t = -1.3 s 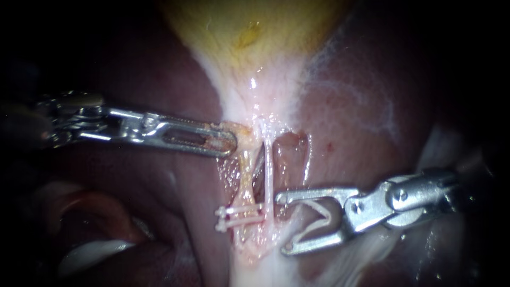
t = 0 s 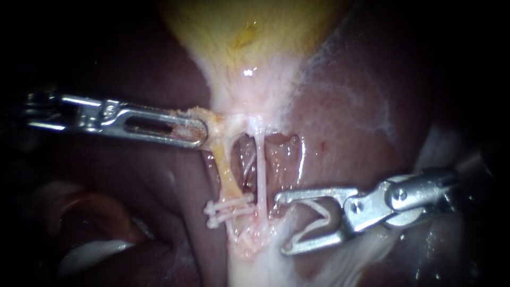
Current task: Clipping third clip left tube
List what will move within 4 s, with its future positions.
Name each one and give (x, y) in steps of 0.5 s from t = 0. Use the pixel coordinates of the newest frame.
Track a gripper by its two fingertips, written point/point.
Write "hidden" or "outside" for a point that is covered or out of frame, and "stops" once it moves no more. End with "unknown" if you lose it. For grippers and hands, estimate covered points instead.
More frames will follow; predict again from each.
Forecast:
white surgical clip: (312, 223) (288, 210) (266, 198) (254, 195) (234, 194) (225, 197) (226, 180) (228, 166) (226, 165)
right gripper: (276, 198)/(282, 250) (255, 189)/(257, 236) (237, 181)/(235, 224) (230, 177)/(224, 218) (205, 180)/(203, 218) (194, 187)/(193, 220) (195, 170)/(192, 200) (199, 157)/(194, 185) (195, 161)/(193, 174)

